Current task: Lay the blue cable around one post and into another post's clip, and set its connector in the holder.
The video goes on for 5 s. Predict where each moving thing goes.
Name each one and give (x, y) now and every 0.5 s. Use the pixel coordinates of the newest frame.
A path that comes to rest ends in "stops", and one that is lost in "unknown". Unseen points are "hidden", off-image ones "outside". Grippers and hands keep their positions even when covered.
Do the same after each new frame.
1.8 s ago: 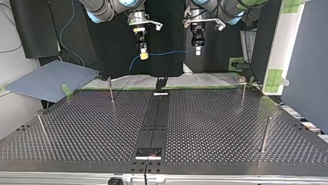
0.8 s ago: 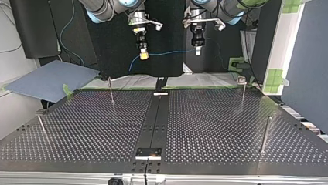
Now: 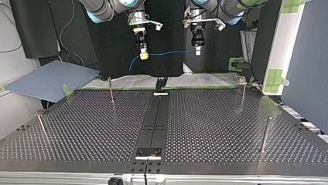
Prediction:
blue cable with connector: (161, 54) (161, 53) (161, 53) (161, 53) (165, 53) (168, 56) (171, 62) (175, 69) (181, 74) (187, 79) (205, 79)
robot's left gripper: (197, 54) (198, 52) (198, 52) (198, 52) (200, 50) (204, 52) (211, 57) (218, 63) (231, 78) (243, 82) (269, 91)
robot's right gripper: (144, 56) (144, 54) (144, 54) (144, 54) (149, 54) (152, 57) (154, 65) (152, 71) (152, 74) (157, 83) (170, 83)

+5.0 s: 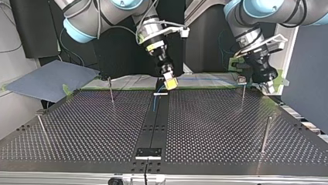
blue cable with connector: (205, 79) (218, 88) (230, 97) (233, 108) (238, 119) (235, 121) (231, 121) (225, 119) (221, 117) (216, 113) (213, 112)
robot's left gripper: (269, 91) (294, 103) (308, 120) (300, 138) (319, 141) (309, 143) (306, 143) (288, 138) (282, 135) (276, 129) (267, 125)
robot's right gripper: (170, 83) (175, 87) (180, 96) (184, 102) (187, 116) (188, 120) (188, 122) (188, 120) (186, 116) (181, 109) (175, 104)

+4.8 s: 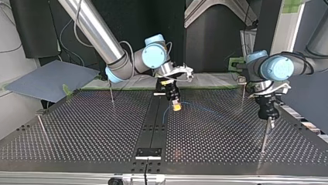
blue cable with connector: (213, 112) (212, 111) (209, 111) (205, 109) (200, 106) (196, 104) (190, 98) (185, 91) (183, 86) (181, 87) (179, 92)
robot's left gripper: (271, 127) (265, 124) (264, 122) (253, 117) (251, 115) stops
robot's right gripper: (177, 105) (173, 103) (165, 99) (152, 96) (139, 90) (126, 84) (113, 76) (106, 60) (101, 51) (96, 47) (91, 59)

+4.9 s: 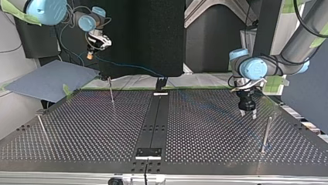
robot's left gripper: (248, 116) (247, 115) (245, 115) (244, 115) (234, 109) (230, 98) (236, 84) (247, 91) (275, 100) (299, 110) (306, 118)
robot's right gripper: (92, 56) (85, 71) (82, 76) (83, 75) stops

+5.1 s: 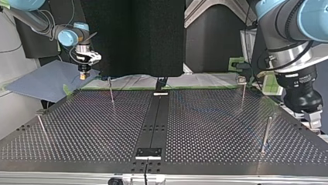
robot's left gripper: (306, 120) (286, 113) (279, 100) (277, 91) (276, 84) (278, 84) (278, 83) (277, 83) (264, 79) (232, 73) (213, 71)

